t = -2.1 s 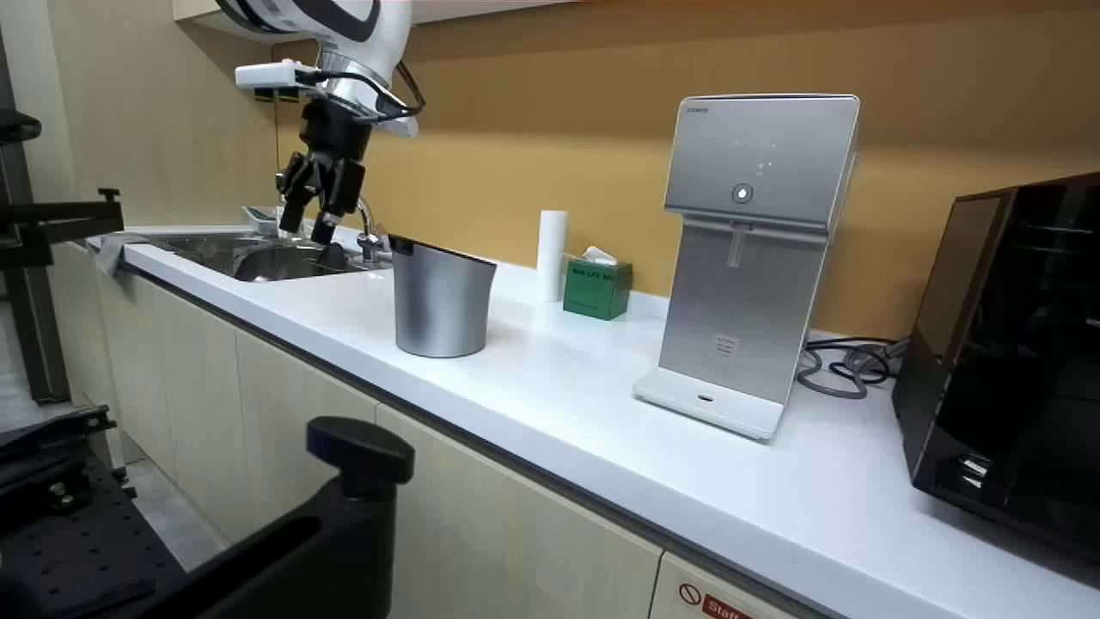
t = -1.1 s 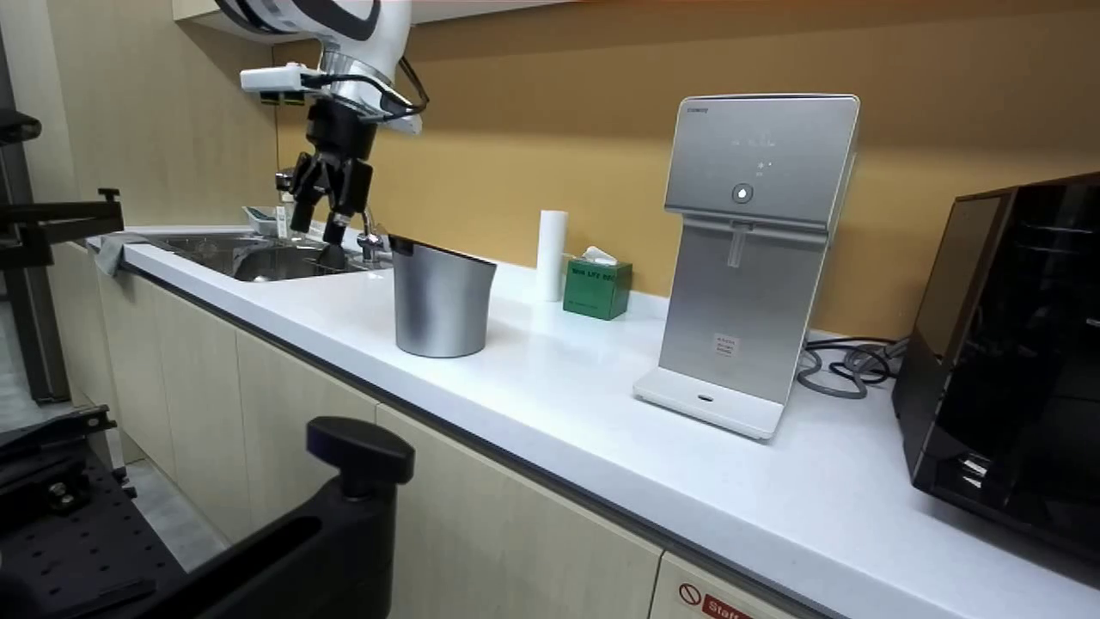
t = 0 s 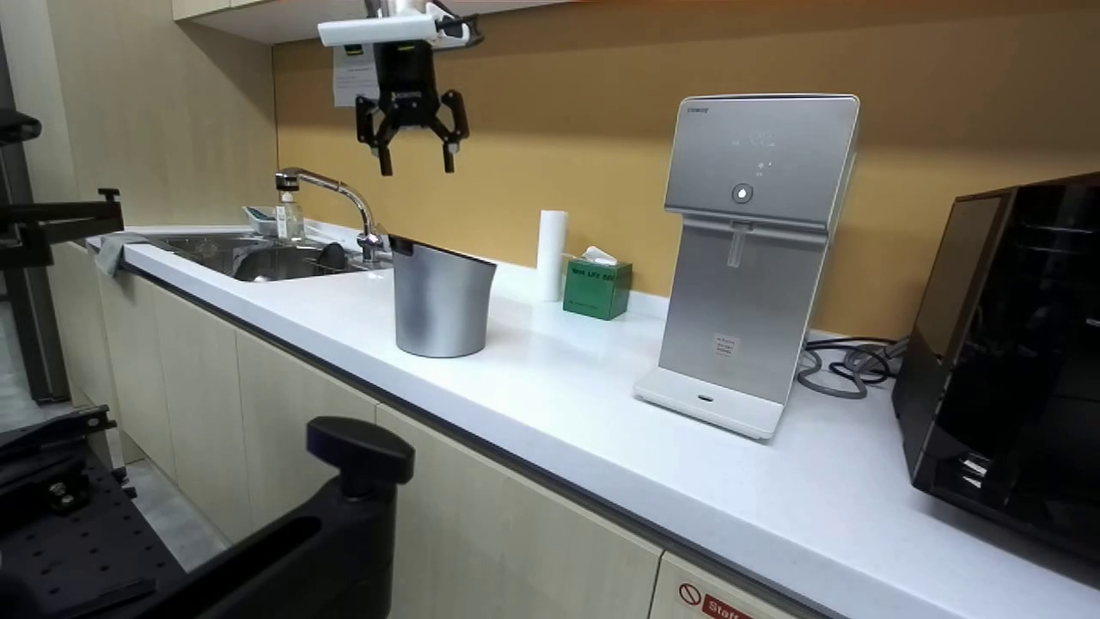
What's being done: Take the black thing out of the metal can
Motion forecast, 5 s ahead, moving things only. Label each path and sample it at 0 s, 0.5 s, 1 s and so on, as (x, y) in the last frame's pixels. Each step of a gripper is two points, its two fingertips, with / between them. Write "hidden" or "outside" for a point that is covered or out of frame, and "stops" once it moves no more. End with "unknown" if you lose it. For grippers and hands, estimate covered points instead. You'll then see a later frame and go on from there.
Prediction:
black two-finger gripper: (387, 175)/(449, 172) (388, 185)/(452, 188) (392, 195)/(455, 202) (406, 208)/(460, 214) (420, 230)/(464, 232) (425, 243)/(465, 245) (423, 250)/(465, 253) (419, 255)/(463, 259) (415, 259)/(461, 264) stops

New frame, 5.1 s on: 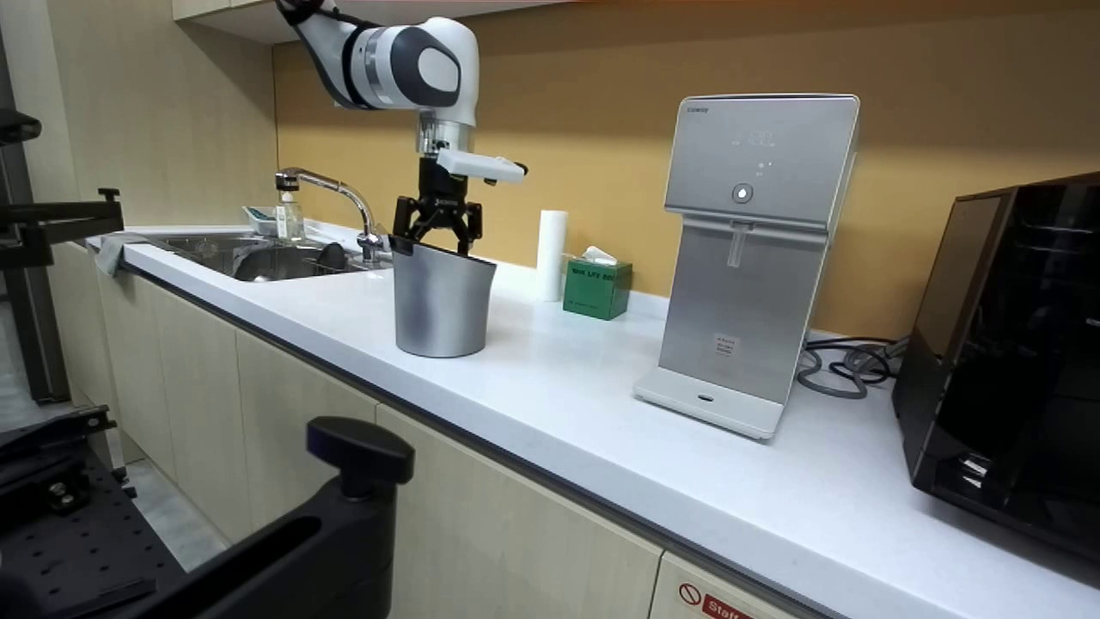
black plastic inner bucket: (442, 294) (442, 294) (438, 292) (437, 287) (434, 248) (422, 216) (409, 186) (393, 165) (370, 183) (364, 207) (367, 237)
black two-finger gripper: (411, 258)/(461, 263) (421, 261)/(461, 265) (440, 263)/(449, 265) (438, 258)/(447, 260) (434, 219)/(442, 221) (421, 187)/(429, 189) (407, 157)/(415, 158) (389, 137)/(397, 138) (367, 157)/(376, 159) (364, 183)/(372, 185) (368, 216)/(376, 218)

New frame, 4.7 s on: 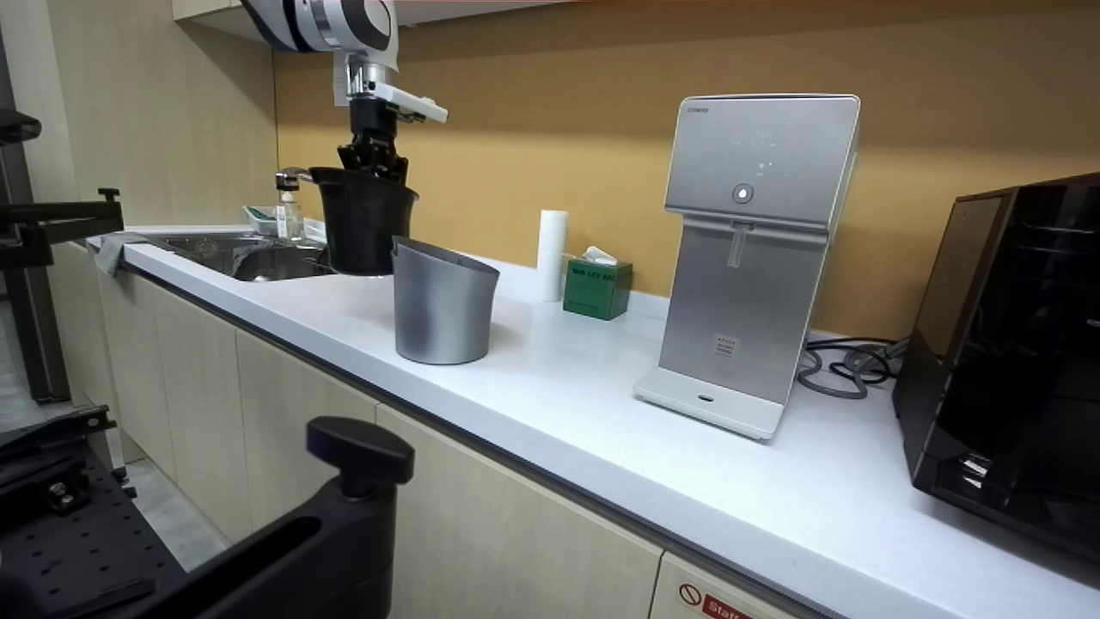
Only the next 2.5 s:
black plastic inner bucket: (364, 220) (369, 250) (374, 266) (377, 275) stops
black two-finger gripper: (364, 198)/(373, 199) (371, 229)/(380, 231) (377, 245)/(386, 247) (377, 250)/(389, 252) (369, 239)/(394, 241) (361, 228)/(399, 229)

